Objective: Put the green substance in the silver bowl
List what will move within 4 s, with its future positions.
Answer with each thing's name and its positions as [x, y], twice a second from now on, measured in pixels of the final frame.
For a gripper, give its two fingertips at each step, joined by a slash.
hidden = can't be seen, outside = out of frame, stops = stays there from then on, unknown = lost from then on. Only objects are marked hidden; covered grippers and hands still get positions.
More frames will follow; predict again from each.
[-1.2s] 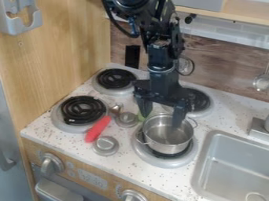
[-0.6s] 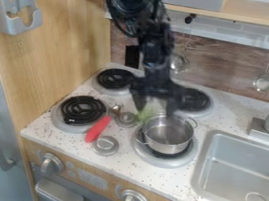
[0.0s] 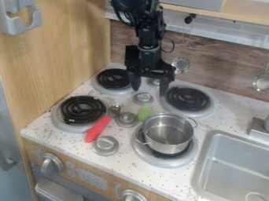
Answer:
green toy vegetable: [144, 113] [144, 113] [145, 113] [148, 102] [150, 83] [152, 95] [161, 127] [165, 131] [167, 133]
black robot gripper: [136, 91]/[162, 95] [137, 97]/[163, 103] [138, 110]/[160, 114] [141, 103]/[158, 106] [142, 84]/[158, 88] [143, 97]/[160, 102] [153, 126]/[170, 132] [156, 128]/[176, 135] [158, 130]/[180, 136]

